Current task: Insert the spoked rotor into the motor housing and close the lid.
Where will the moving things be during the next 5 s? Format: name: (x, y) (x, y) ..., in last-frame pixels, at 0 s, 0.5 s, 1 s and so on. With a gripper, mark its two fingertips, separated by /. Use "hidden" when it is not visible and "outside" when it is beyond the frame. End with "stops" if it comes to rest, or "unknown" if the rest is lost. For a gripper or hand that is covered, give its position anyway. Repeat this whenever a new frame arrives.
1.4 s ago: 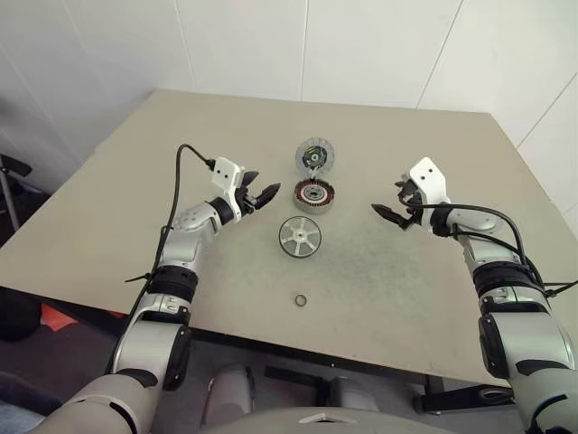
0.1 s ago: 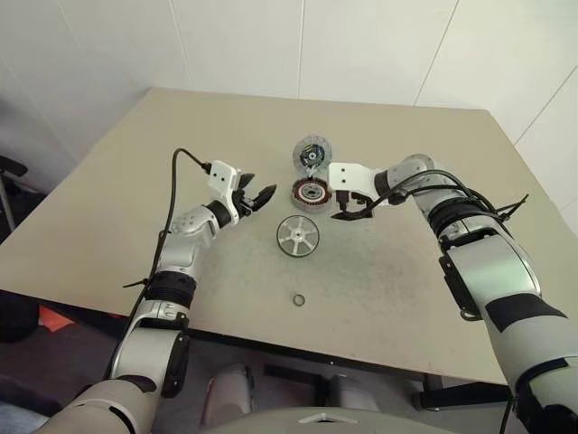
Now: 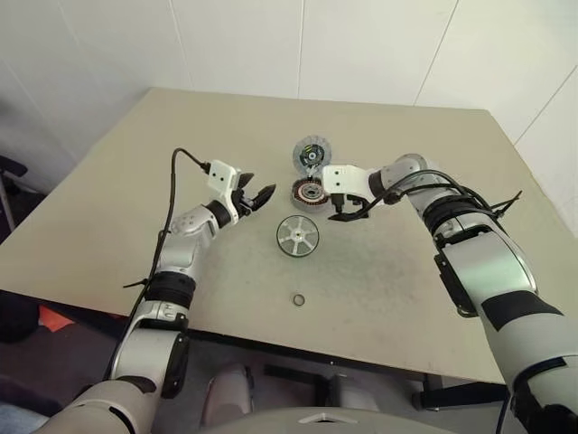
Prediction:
motor housing with attached lid: (312, 179) (309, 178) (306, 178) (307, 175) (320, 174) (326, 173) (340, 178) (361, 186) (358, 187) (353, 184) (349, 175)
right gripper: (327, 218)/(335, 191) (318, 212)/(324, 185) (310, 205)/(313, 179) (309, 197)/(311, 180) (315, 194)/(317, 182) (322, 191)/(324, 182) (342, 193)/(344, 184) (355, 195)/(357, 186) (350, 195)/(352, 186) (345, 193)/(347, 185) (343, 188)/(344, 181)

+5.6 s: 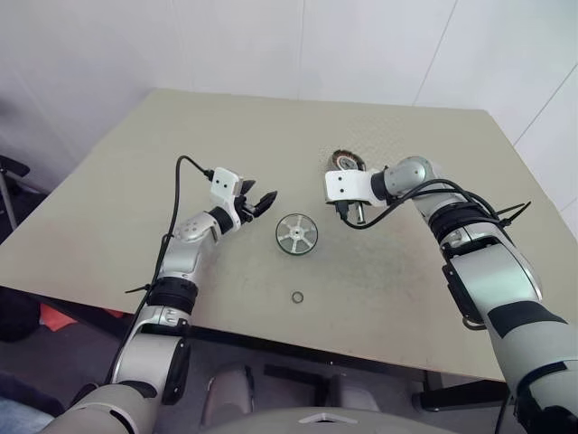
motor housing with attached lid: (350, 167) (350, 169) (350, 169) (350, 169) (350, 169) (350, 169) (350, 169) (350, 169) (351, 167) (356, 159) (363, 168)
left gripper: (256, 181)/(277, 191) (255, 181)/(277, 191) (248, 180)/(269, 190) (226, 169)/(249, 176) (215, 165)/(240, 171) (215, 164)/(240, 169) (222, 166)/(245, 171) (223, 167)/(246, 172) (223, 168)/(246, 174) stops
right gripper: (341, 184)/(342, 177) (338, 185)/(340, 177) (338, 179)/(345, 170) (399, 140)/(406, 135) (422, 151)/(429, 147) (390, 157)/(396, 148) (383, 144)/(393, 129) (356, 179)/(365, 157) (365, 184)/(370, 164) (370, 170)/(372, 164) (375, 174)/(375, 168)

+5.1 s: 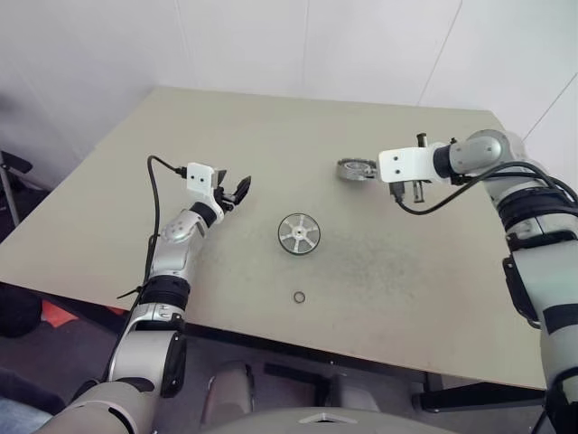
motor housing with attached lid: (364, 170) (372, 222) (379, 232) (390, 240) stops
left gripper: (227, 170)/(250, 175) (230, 172)/(254, 178) (232, 175)/(256, 180) (233, 175)/(256, 182) (233, 177)/(256, 184) (234, 178)/(256, 184) (235, 178)/(258, 184) (236, 181)/(258, 187) (234, 185)/(257, 191) (233, 187)/(255, 193) (232, 189)/(254, 195)
right gripper: (376, 175)/(376, 169) (376, 241)/(376, 236) (388, 250)/(387, 244) (405, 259)/(403, 251) (425, 269)/(411, 242) (371, 206)/(364, 165) (323, 242)/(326, 213) (312, 269)/(314, 241) (310, 283)/(313, 254) (308, 294)/(308, 265) (303, 304)/(303, 275)

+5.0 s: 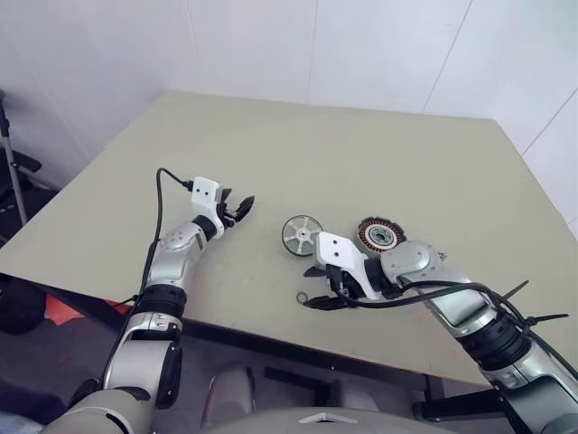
small metal ring: (299, 298) (299, 298) (299, 298) (299, 298) (299, 298) (299, 298) (299, 302) (311, 265) (326, 218) (355, 188) (374, 209)
right gripper: (303, 304)/(303, 275) (306, 310)/(304, 281) (303, 312)/(300, 282) (311, 320)/(305, 289) (298, 314)/(294, 283) (296, 317)/(292, 288) (296, 310)/(294, 294) (308, 272)/(307, 257) (323, 224)/(323, 211) (351, 193)/(353, 182) (371, 214)/(372, 202)

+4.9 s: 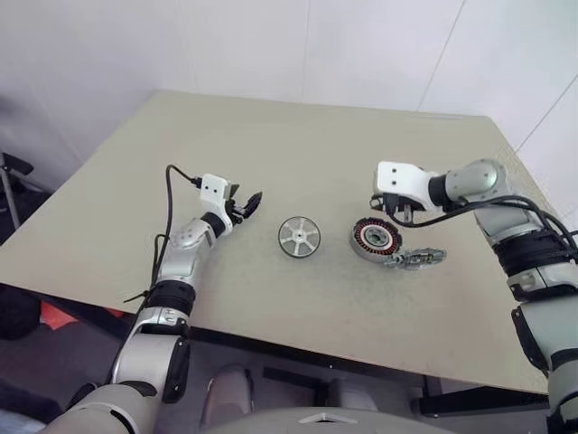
small metal ring: (374, 203) (376, 233) stops
right gripper: (370, 208)/(372, 196) (372, 238)/(374, 227) (373, 239)/(375, 228) (372, 240)/(375, 223) (368, 225)/(371, 207) (372, 229)/(374, 219) (374, 230)/(376, 224) (374, 228)/(376, 222) (372, 230)/(374, 225) (371, 231)/(373, 225) (366, 224)/(367, 218)

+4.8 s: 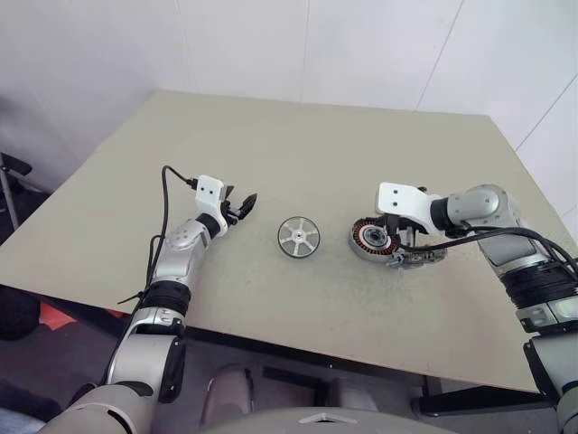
right gripper: (373, 224)/(375, 219) (355, 222)/(356, 217) (336, 221)/(338, 216) (329, 217)/(331, 209) (345, 212)/(349, 198) (372, 217)/(374, 212) (380, 226)/(381, 221) (382, 229)/(383, 223) (370, 239)/(372, 233) (371, 236)/(372, 231) (373, 233)/(374, 228)

